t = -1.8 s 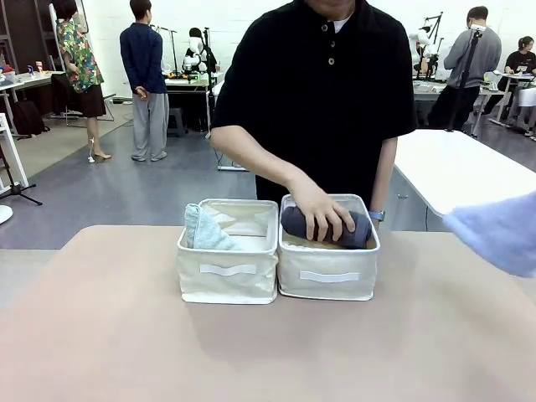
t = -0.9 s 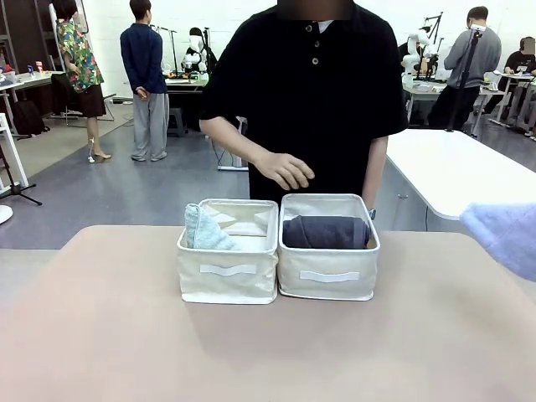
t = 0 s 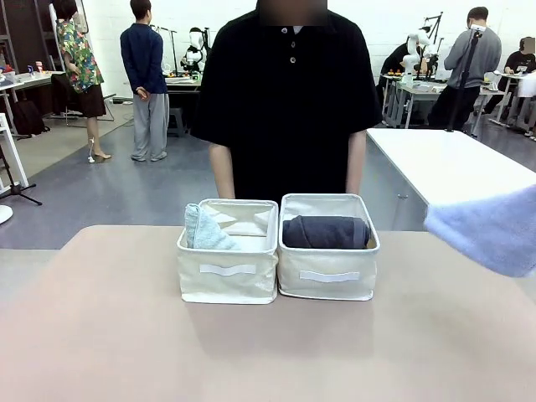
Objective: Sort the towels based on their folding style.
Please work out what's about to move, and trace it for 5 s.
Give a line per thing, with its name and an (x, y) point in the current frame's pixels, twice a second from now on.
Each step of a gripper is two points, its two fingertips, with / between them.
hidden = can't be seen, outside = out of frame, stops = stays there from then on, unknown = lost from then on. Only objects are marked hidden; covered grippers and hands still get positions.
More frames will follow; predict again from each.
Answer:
blue triangle-folded towel: (500, 228) (496, 230) (490, 228) (431, 205) (308, 173) (272, 187) (273, 186) (250, 171) (246, 164) (246, 188) (246, 205)
robot's right gripper: outside (530, 196)/(528, 201) (534, 196)/(532, 202) (473, 162)/(472, 169) (332, 144)/(331, 150) (296, 160)/(295, 165) (297, 159)/(296, 164) (274, 144)/(274, 149) (269, 139)/(268, 143) (265, 163)/(264, 167) (265, 180)/(264, 184)

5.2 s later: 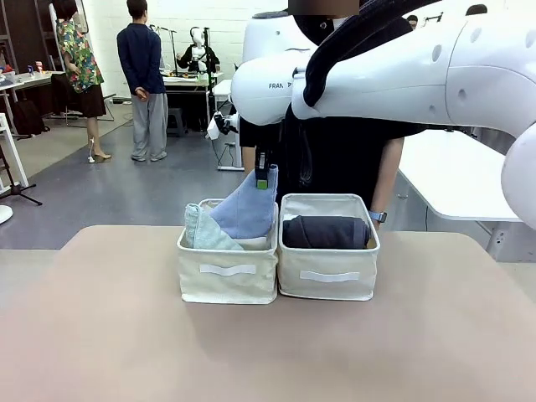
blue triangle-folded towel: (247, 210) (249, 224) (249, 230) (249, 234) (249, 235) (249, 235) (249, 235) stops
robot's right gripper: (263, 184)/(262, 187) (262, 199)/(262, 203) (260, 213)/(260, 217) (258, 221)/(257, 225) (257, 212)/(257, 232) (257, 216)/(257, 234) (256, 211)/(257, 232) (265, 178)/(265, 200) (365, 160)/(362, 184) (452, 162)/(445, 189) (452, 159)/(443, 186)

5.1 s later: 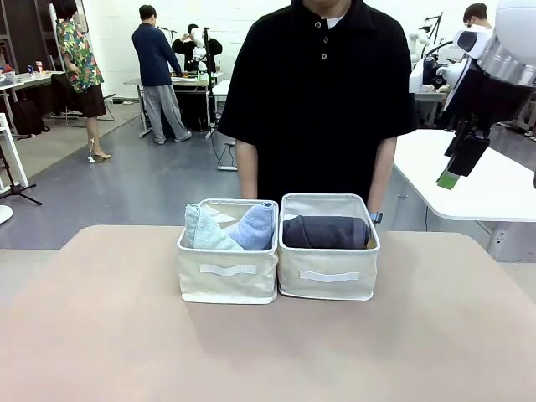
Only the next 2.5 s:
robot's right gripper: (452, 158)/(444, 186) (457, 152)/(453, 179) outside (532, 128)/outside stops

